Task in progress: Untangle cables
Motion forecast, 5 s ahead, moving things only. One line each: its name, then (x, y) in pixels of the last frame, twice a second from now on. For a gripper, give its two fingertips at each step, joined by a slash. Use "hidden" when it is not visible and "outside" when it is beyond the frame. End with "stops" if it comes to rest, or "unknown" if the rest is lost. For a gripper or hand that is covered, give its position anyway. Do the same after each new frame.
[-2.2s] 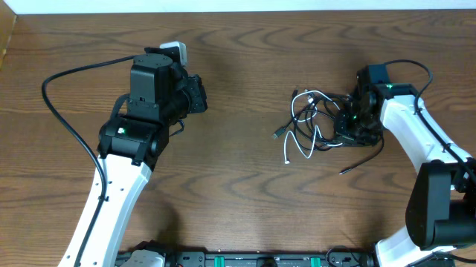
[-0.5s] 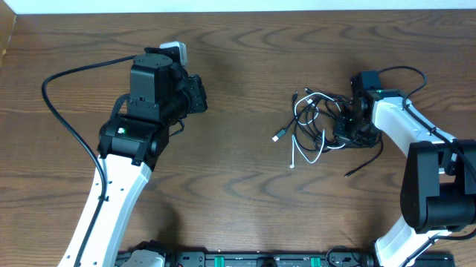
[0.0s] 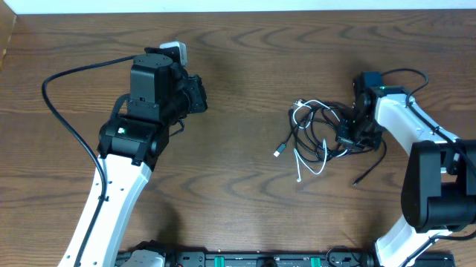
black cable bundle: (327, 133) (327, 133) (327, 133) (327, 133) (326, 134) (322, 137) (321, 137) (318, 137) (310, 134) (303, 129) (286, 117)
white cable: (315, 137) (316, 136) (316, 136) (316, 136) (315, 138) (313, 142) (312, 143) (311, 143) (307, 140) (301, 136) (293, 127)
robot's right gripper: (348, 146)/(348, 146) (341, 109)/(341, 109) (336, 112)/(347, 115) (327, 115)/(337, 120) (321, 112)/(332, 117) (307, 117)/(318, 118) (295, 111)/(305, 114) (283, 108)/(296, 117) (275, 100)/(284, 106) (271, 104)/(271, 104) (274, 90)/(274, 90)

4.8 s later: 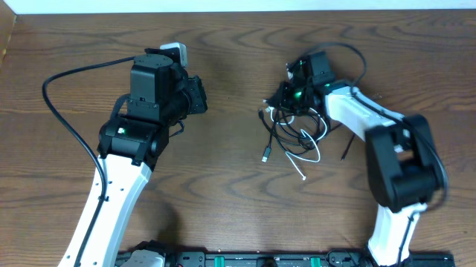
black cable bundle: (300, 128) (266, 100) (292, 113) (296, 111) (300, 110) (289, 107) (275, 105) (265, 103) (265, 100) stops
white cable: (300, 134) (283, 116) (293, 105) (299, 105) (303, 105) (301, 103) (292, 97) (280, 91) (277, 92) (272, 91) (270, 93)
robot's left gripper: (199, 82)/(201, 81) (220, 75)/(221, 75) (259, 83)/(261, 83) (271, 96)/(280, 101) (291, 110)/(301, 119) (291, 104)/(300, 109) (277, 104)/(278, 104) (255, 98)/(256, 98) (272, 80)/(274, 80) (268, 72)/(270, 72) (268, 72)/(270, 72)
robot's right gripper: (270, 100)/(270, 100) (285, 76)/(285, 76) (297, 76)/(297, 76) (304, 74)/(304, 74) (304, 75)/(304, 75) (304, 76)/(304, 76) (319, 66)/(319, 66) (391, 33)/(391, 33) (323, 69)/(337, 67) (283, 77)/(299, 74) (275, 75)/(289, 76)

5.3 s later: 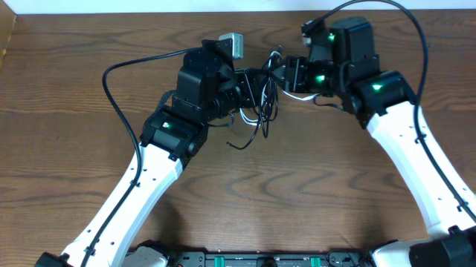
black cable bundle: (266, 99) (278, 92) (290, 84) (303, 78) (303, 84) (276, 95) (263, 107) (267, 117) (269, 121) (272, 116) (266, 111)
white cable: (269, 94) (285, 84) (302, 73) (317, 66) (308, 75) (277, 91) (261, 107) (266, 120) (269, 124) (279, 111) (278, 99)
robot's left gripper: (268, 72)/(270, 72) (253, 73)/(255, 73) (194, 74)/(195, 74) (187, 79)/(188, 78) (176, 77)/(177, 77) (212, 74)/(213, 74) (234, 64)/(235, 64) (248, 77)/(249, 77) (248, 78)/(249, 78) (230, 90)/(232, 90) (208, 95)/(218, 92)
robot's right gripper: (267, 72)/(279, 73) (278, 80)/(278, 80) (340, 71)/(340, 71) (384, 69)/(384, 69) (387, 81)/(398, 88) (351, 85)/(371, 90) (305, 82)/(325, 80) (269, 97)/(285, 93) (272, 110)/(273, 110) (295, 76)/(295, 76) (322, 52)/(322, 52)

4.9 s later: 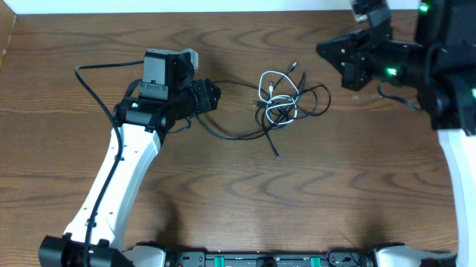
black cable bundle: (266, 111) (266, 111) (266, 111) (266, 111) (268, 113) (269, 114) (272, 112) (269, 100) (271, 104) (268, 96) (259, 150)
white cable: (278, 99) (277, 99) (277, 99) (278, 99) (283, 102) (286, 105) (289, 105) (281, 105) (270, 111) (272, 102) (272, 145)
robot's left gripper: (207, 95)/(220, 92) (213, 96)/(222, 94) (255, 106)/(270, 108) (256, 98)/(272, 102) (268, 108)/(282, 115) (270, 116)/(282, 123) (275, 115)/(276, 116) (269, 89)/(270, 89) (260, 70)/(262, 70) stops
robot's right gripper: (319, 49)/(319, 49) (297, 73)/(310, 71) (311, 71)/(326, 73) (317, 74)/(333, 76) (317, 76)/(335, 78) (317, 76)/(336, 78) (316, 76)/(336, 78) (312, 77)/(332, 78) (286, 78)/(305, 76) (262, 71)/(279, 71) (272, 86)/(288, 88)

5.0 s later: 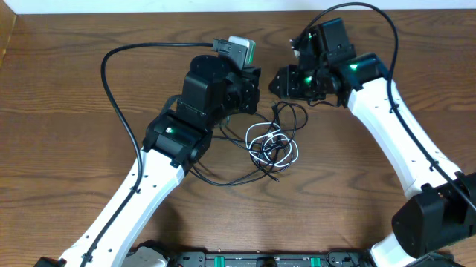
black cable bundle: (259, 150) (259, 150) (259, 149) (259, 149) (259, 148) (257, 145) (255, 141) (253, 138) (251, 151) (251, 163) (251, 163)
white cable: (272, 145) (272, 145) (273, 145) (273, 145) (274, 145) (275, 134) (275, 123) (272, 117) (271, 127) (273, 142) (273, 143)
robot's left gripper: (258, 71)/(260, 72) (259, 117)/(272, 125) (259, 131)/(271, 140) (268, 139)/(269, 140) (264, 122)/(265, 122) (263, 93)/(265, 94) (266, 86)/(267, 87) (265, 81)/(266, 82) (263, 73)/(264, 73) (256, 79)/(257, 80) (247, 88)/(248, 88)
robot's right gripper: (272, 86)/(288, 88) (303, 79)/(320, 84) (303, 82)/(321, 87) (303, 82)/(321, 87) (299, 85)/(316, 88) (278, 91)/(293, 91) (268, 95)/(279, 95) (271, 97)/(282, 99) (264, 97)/(277, 99) (267, 102)/(279, 105) (262, 123)/(277, 125)

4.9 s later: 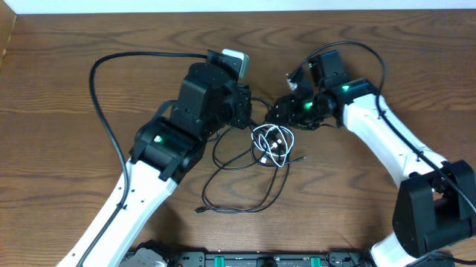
black cable bundle: (251, 163) (251, 163) (251, 163) (250, 160) (250, 144) (266, 128) (269, 124) (277, 119) (282, 120) (286, 120) (288, 118)
white cable: (273, 142) (273, 144) (273, 145) (270, 142) (269, 127) (279, 103) (277, 97) (277, 96) (283, 96) (284, 90) (295, 65)
robot's left gripper: (247, 87)/(249, 88) (229, 87)/(230, 88) (203, 87)/(205, 87) (203, 87)/(204, 87) (203, 87)/(204, 87) (210, 90)/(212, 90) (247, 91)/(256, 93) (255, 84)/(265, 87) (262, 95)/(271, 96) (258, 100)/(267, 101) (256, 100)/(266, 101)
robot's right gripper: (265, 120)/(279, 123) (259, 128)/(275, 129) (251, 142)/(262, 142) (253, 136)/(253, 136) (264, 110)/(264, 110) (267, 76)/(267, 76) (273, 65)/(273, 65) (275, 63)/(275, 63) (276, 62)/(276, 62) (277, 58)/(277, 58) (311, 9)/(311, 9)

